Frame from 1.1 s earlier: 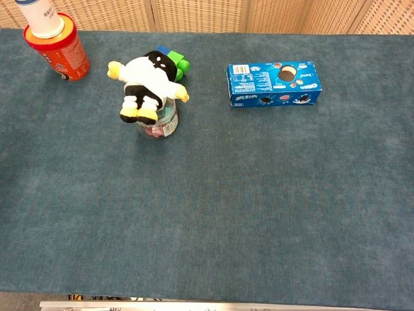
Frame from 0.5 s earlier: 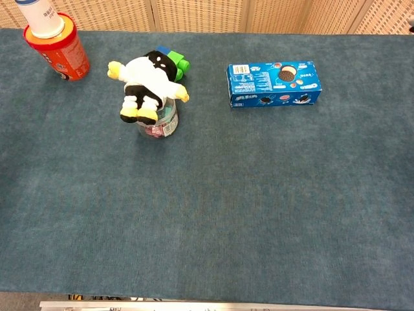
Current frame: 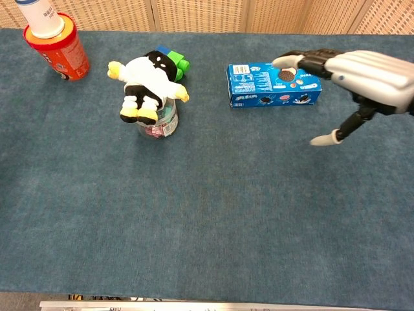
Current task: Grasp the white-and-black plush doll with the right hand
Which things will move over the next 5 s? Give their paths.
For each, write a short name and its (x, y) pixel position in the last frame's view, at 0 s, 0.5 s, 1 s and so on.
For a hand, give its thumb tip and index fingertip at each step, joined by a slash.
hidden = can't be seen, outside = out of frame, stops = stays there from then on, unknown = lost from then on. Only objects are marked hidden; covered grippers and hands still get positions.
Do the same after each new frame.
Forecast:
five-fingered robot hand: (311, 143)/(273, 63) (220, 147)/(189, 80) (168, 134)/(151, 78) (147, 129)/(132, 76) (138, 130)/(123, 78) (124, 123)/(110, 68) (123, 129)/(109, 77) (119, 132)/(102, 75) (119, 134)/(104, 80) (125, 140)/(107, 85) (130, 135)/(114, 80)

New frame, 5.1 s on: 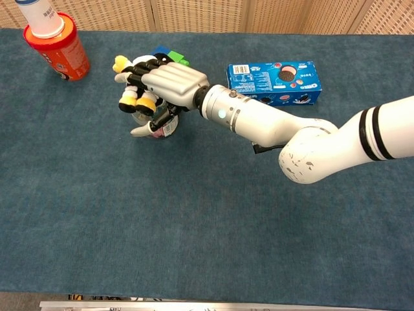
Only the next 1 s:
five-fingered robot hand: (131, 133)/(115, 78) (140, 124)/(117, 59) (273, 93)/(259, 18)

